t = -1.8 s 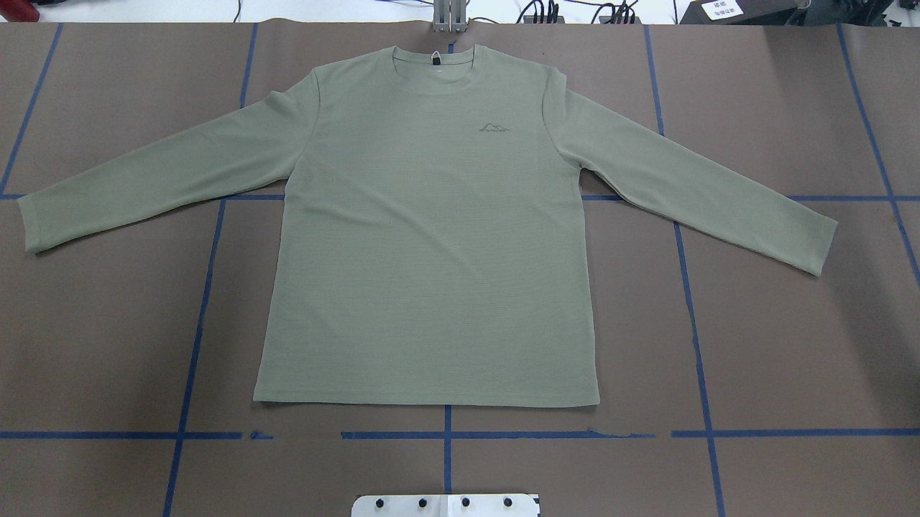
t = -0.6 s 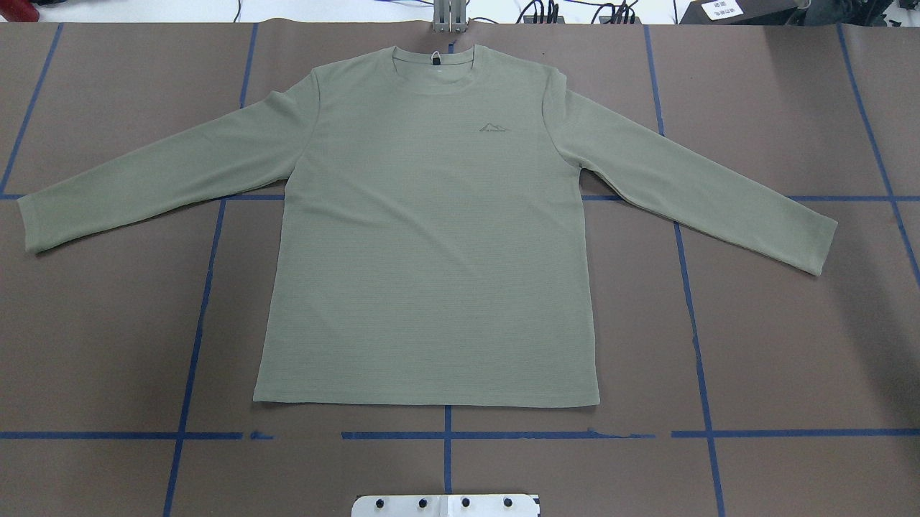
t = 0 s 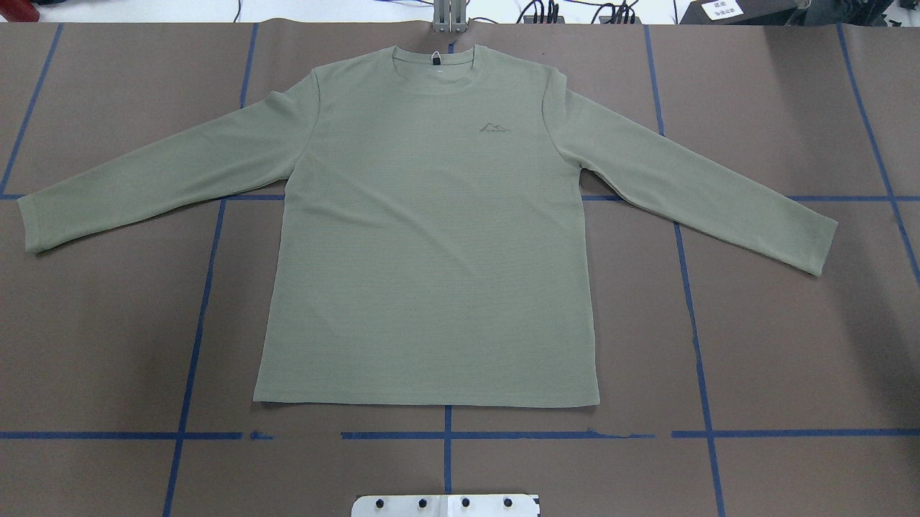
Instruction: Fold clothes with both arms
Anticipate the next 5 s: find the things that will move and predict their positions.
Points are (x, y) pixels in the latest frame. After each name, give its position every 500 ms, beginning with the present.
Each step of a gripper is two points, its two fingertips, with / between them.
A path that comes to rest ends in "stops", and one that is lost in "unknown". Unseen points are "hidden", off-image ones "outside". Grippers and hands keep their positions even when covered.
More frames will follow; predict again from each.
green long-sleeve shirt: (430, 225) (430, 225) (430, 225) (430, 225) (430, 225) (430, 225) (429, 225) (425, 225) (419, 224) (411, 225) (404, 226)
robot's right gripper: outside (865, 203)/(910, 202) (835, 203)/(868, 203) (815, 215)/(847, 215) (810, 227)/(839, 226) (811, 227)/(835, 226) (808, 213)/(809, 213) (786, 174)/(787, 174) (712, 105)/(713, 105) (572, 53)/(574, 53) (451, 54)/(452, 55)

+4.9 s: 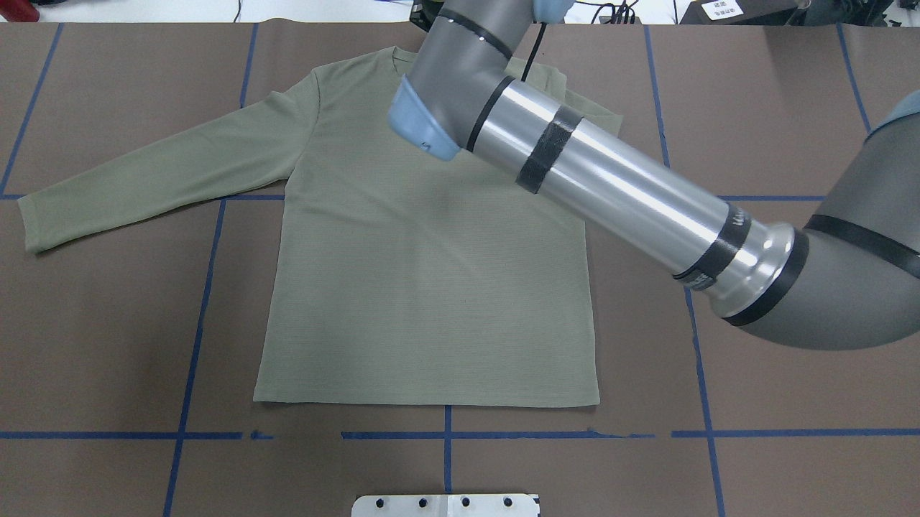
robot's left gripper: outside outside outside outside outside outside outside outside/(28, 225) outside/(30, 251) (8, 236)/(34, 255) (18, 240)/(42, 257)
robot's right gripper: (463, 51)/(465, 51) (373, 107)/(374, 107) (329, 118)/(330, 118) (326, 119)/(330, 120) (309, 112)/(348, 119) (371, 81)/(428, 86) (494, 48)/(551, 46) (627, 42)/(682, 33) (657, 46)/(711, 35) stops

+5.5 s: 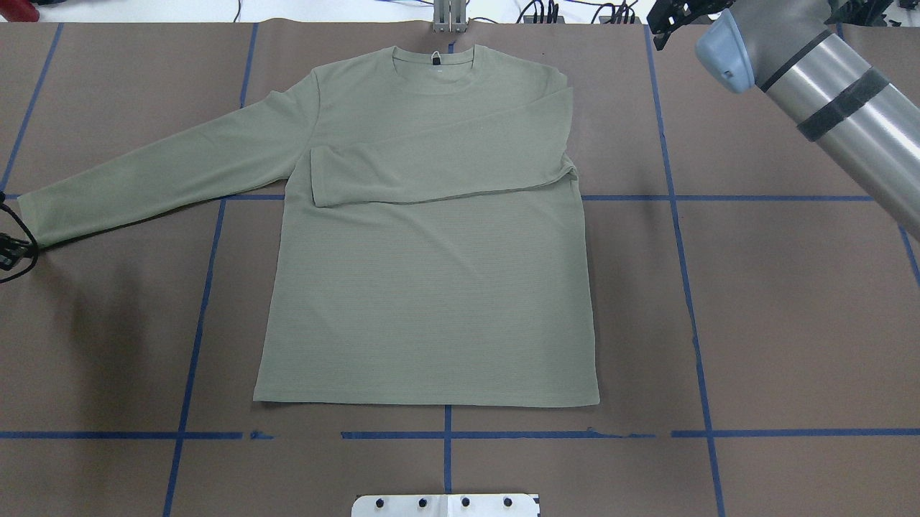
green long-sleeve shirt: (398, 227) (399, 227) (406, 227) (415, 227) (425, 229) stops
robot's left gripper: (28, 246)/(37, 252) (44, 238)/(45, 238) (87, 147)/(87, 148) (169, 49)/(170, 49) (331, 52)/(331, 52) (475, 114)/(476, 114) (518, 177)/(519, 177) (521, 185)/(557, 185) (443, 151)/(496, 155) (310, 94)/(358, 104) (200, 49)/(242, 72)
robot's right gripper: (658, 47)/(713, 36) (662, 50)/(716, 39) (712, 51)/(765, 38) (783, 55)/(834, 39) (806, 55)/(857, 39) (806, 54)/(858, 37) (806, 52)/(858, 35) (797, 53)/(849, 36) (724, 60)/(776, 46) (597, 88)/(650, 77) (497, 133)/(550, 123)

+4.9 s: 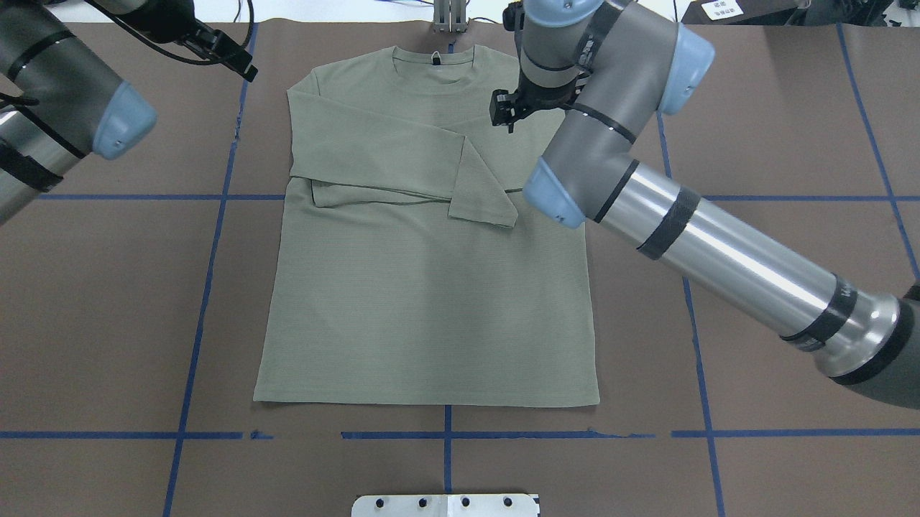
robot's left gripper: (210, 54)/(252, 76) (178, 39)/(219, 64) stops
robot's right gripper: (508, 129)/(561, 118) (448, 172)/(491, 164) (444, 192)/(479, 184) (442, 200)/(475, 192) (445, 205)/(474, 198) (452, 205)/(468, 201) (455, 199)/(456, 199) (471, 175)/(472, 175) (530, 140)/(531, 140) (549, 134)/(550, 134) (515, 140)/(554, 124)

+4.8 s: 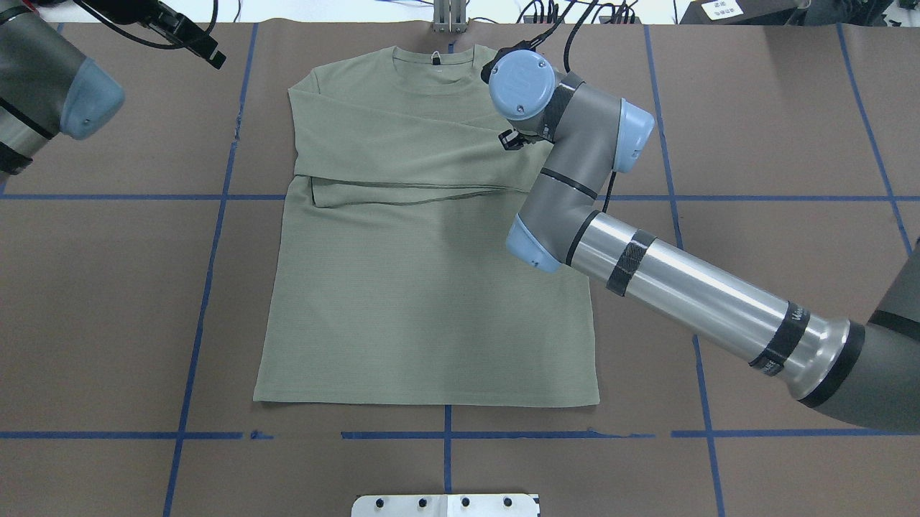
robot's left gripper: (181, 39)/(222, 63) (177, 60)/(223, 78) (196, 138)/(248, 147) (198, 215)/(251, 218) (185, 285)/(232, 281) (233, 341)/(273, 328) (253, 356)/(283, 345) (254, 373)/(285, 363) (253, 384)/(284, 374) (255, 387)/(283, 379) (261, 389)/(281, 383)
robot's right gripper: (535, 137)/(554, 126) (502, 143)/(551, 136) (543, 190)/(595, 201) (572, 261)/(621, 280) (570, 285)/(616, 308) stops

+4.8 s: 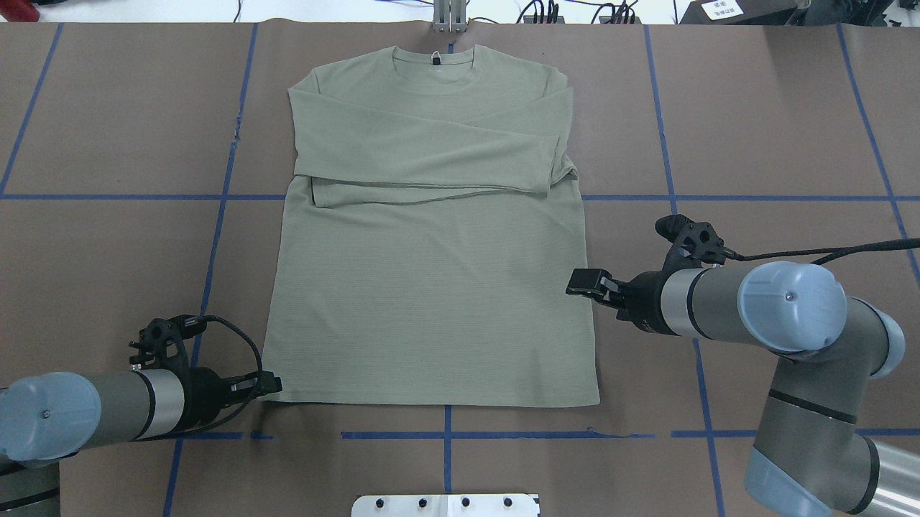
green long-sleeve shirt: (431, 233) (431, 233) (432, 233) (434, 233) (435, 233) (437, 233) (437, 233) (437, 233) (437, 233) (436, 260) (434, 297)
robot's left gripper: (259, 389)/(282, 382) (262, 389)/(281, 384) (267, 391)/(279, 388) (276, 397)/(277, 397) (287, 396)/(288, 396) (292, 394)/(293, 394) (293, 393)/(293, 393) (292, 393)/(293, 392) (292, 393)/(293, 392) (290, 401)/(291, 401) (249, 438)/(250, 438)
robot's right gripper: (570, 287)/(616, 311) (570, 287)/(616, 311) (573, 291)/(619, 315) (579, 301)/(624, 331) (575, 331)/(615, 365) (571, 358)/(613, 392) (572, 371)/(606, 397) (569, 377)/(599, 399) (581, 388)/(585, 391) (592, 390)/(594, 391) (642, 402)/(644, 403)

